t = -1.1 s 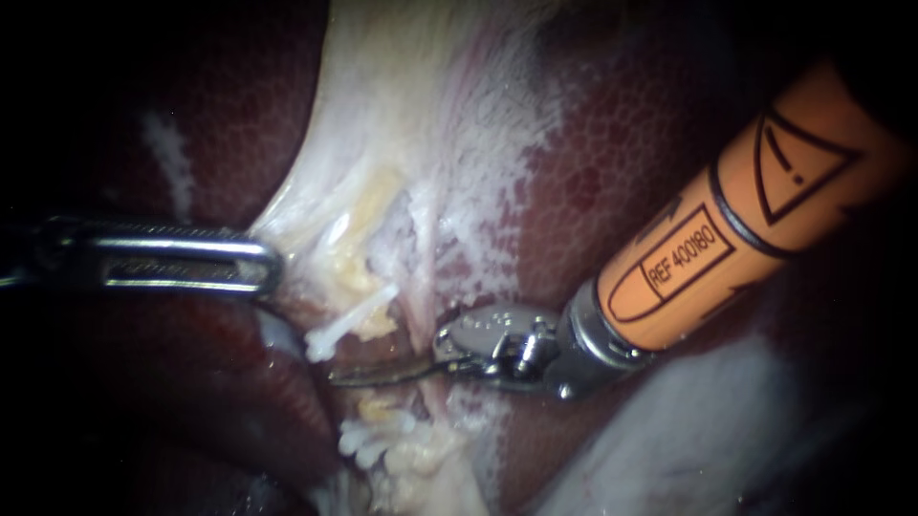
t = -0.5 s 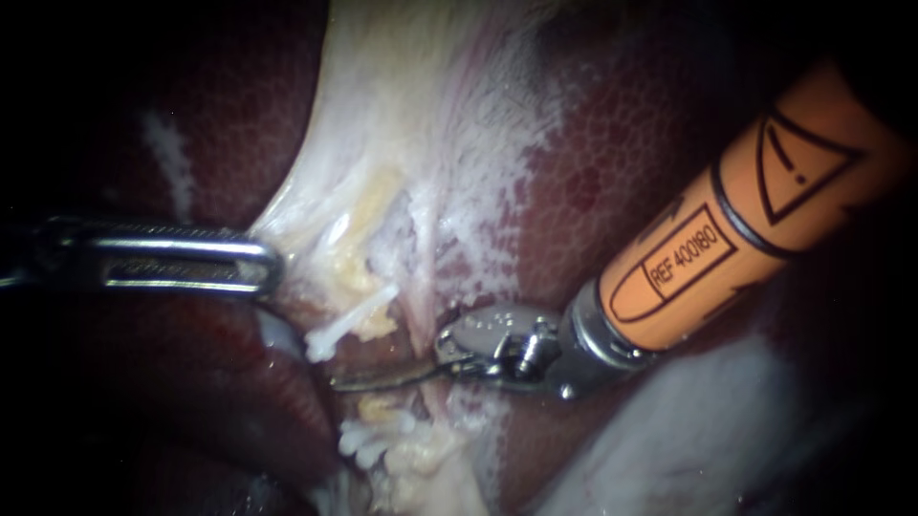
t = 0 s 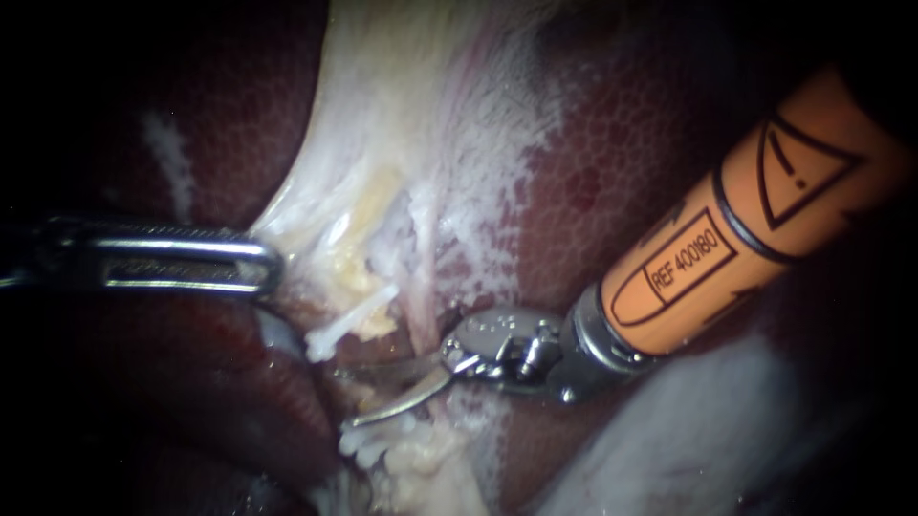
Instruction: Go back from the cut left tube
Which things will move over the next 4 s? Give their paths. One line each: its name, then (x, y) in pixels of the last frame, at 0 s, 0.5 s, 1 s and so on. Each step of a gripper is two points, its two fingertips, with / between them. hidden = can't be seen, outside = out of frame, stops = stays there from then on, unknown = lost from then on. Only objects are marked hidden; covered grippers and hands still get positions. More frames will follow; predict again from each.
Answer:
pale gallbladder with duct: (384, 155) (384, 155) (384, 155) (385, 154) (386, 152) (390, 151) (396, 149) (405, 151) (414, 153)
white surgical clip: (349, 324) (349, 324) (349, 322) (349, 320) (349, 317) (360, 315) (374, 312) (395, 316) (415, 320)
left gripper: (275, 258)/(277, 280) (276, 257)/(278, 279) (277, 257)/(278, 278) (277, 255)/(279, 276) (278, 253)/(280, 272) (289, 250)/(290, 270) (303, 248)/(303, 268) (326, 259)/(325, 278) (350, 270)/(348, 289)
right gripper (scissors): (328, 373)/(344, 426) (375, 374)/(394, 427) (470, 329)/(497, 392) (521, 282)/(549, 361) (533, 254)/(559, 349) (538, 246)/(560, 345) (541, 244)/(559, 343) (546, 242)/(563, 340) (551, 240)/(567, 337)

